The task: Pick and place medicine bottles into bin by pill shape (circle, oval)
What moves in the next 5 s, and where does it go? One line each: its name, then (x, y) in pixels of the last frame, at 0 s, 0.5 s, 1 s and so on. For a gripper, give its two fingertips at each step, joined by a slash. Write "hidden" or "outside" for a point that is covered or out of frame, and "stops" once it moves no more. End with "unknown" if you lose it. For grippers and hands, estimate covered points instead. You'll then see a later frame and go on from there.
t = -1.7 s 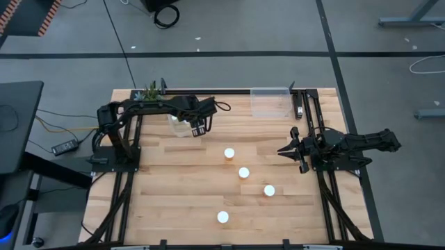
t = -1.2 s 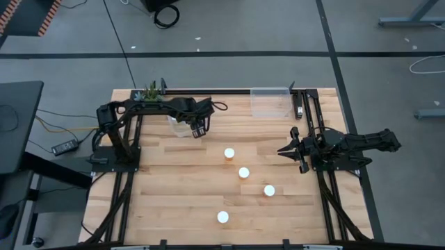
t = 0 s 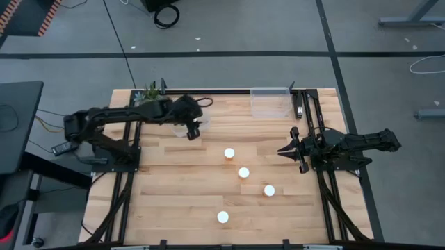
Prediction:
robot's left gripper: (200, 116)/(202, 123) (197, 117)/(198, 123) (190, 122)/(191, 127) (182, 129)/(183, 135) (178, 138)/(179, 143) (177, 144)/(177, 149) (174, 142)/(174, 147) stops
robot's right gripper: (278, 154)/(277, 151) (278, 154)/(277, 151) (278, 154)/(277, 152) (278, 154)/(277, 152) (279, 152)/(278, 150) (283, 148)/(281, 145) (270, 149)/(269, 146) (254, 153)/(254, 151) (240, 159)/(241, 152) (232, 158)/(236, 146) (226, 157)/(230, 143)

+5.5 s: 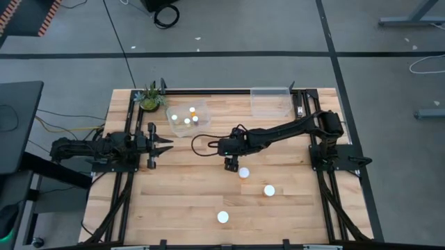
orange pill bottle with white cap: hidden hidden hidden hidden (235, 120) (239, 106) hidden hidden hidden hidden hidden
robot's right gripper: (226, 159)/(229, 145) (228, 158)/(230, 147) (228, 158)/(230, 149) (230, 146)/(233, 136) (234, 123)/(239, 114) (243, 100)/(250, 93) (255, 85)/(263, 81) (263, 93)/(272, 89) (273, 100)/(282, 96) (274, 101)/(283, 98) (270, 98)/(281, 94)

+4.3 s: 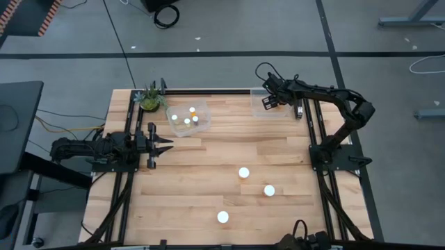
robot's right gripper: (274, 101)/(283, 98) (273, 101)/(284, 97) (258, 100)/(268, 94) (243, 121)/(251, 111) (238, 156)/(242, 143) (239, 179)/(241, 165) (239, 175)/(240, 162) (240, 176)/(242, 163) (238, 176)/(240, 163) (242, 178)/(243, 165) (243, 176)/(245, 165)

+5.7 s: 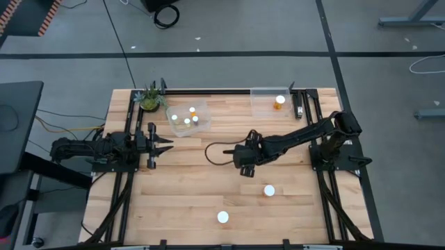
robot's right gripper: (243, 160)/(245, 149) (245, 140)/(248, 130) (253, 120)/(258, 110) (263, 105)/(269, 97) (257, 97)/(265, 91) (258, 103)/(265, 98) (256, 103)/(264, 97) (254, 101)/(263, 95) (246, 104)/(254, 96) (230, 144)/(233, 133) (235, 183)/(235, 169)

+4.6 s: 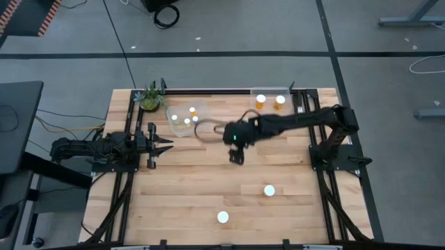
robot's right gripper: (229, 154)/(232, 142) (238, 186)/(239, 173) (252, 190)/(255, 177) (261, 193)/(265, 179) (267, 196)/(272, 182) (270, 191)/(273, 181) (273, 163)/(277, 154) (274, 136)/(278, 127) (276, 121)/(281, 112) (261, 107)/(267, 99) (266, 108)/(273, 101)

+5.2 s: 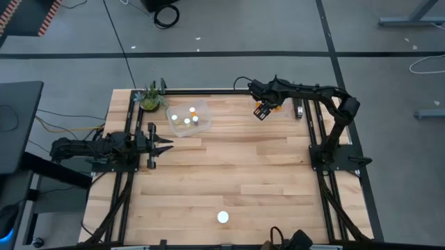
robot's right gripper: (266, 109)/(272, 102) (267, 112)/(273, 105) (266, 111)/(274, 104) (257, 106)/(265, 97) (232, 127)/(237, 116) (222, 170)/(224, 156) (222, 200)/(221, 184) (219, 216)/(217, 200) (218, 223)/(215, 209) (220, 229)/(216, 211) (223, 226)/(218, 208)

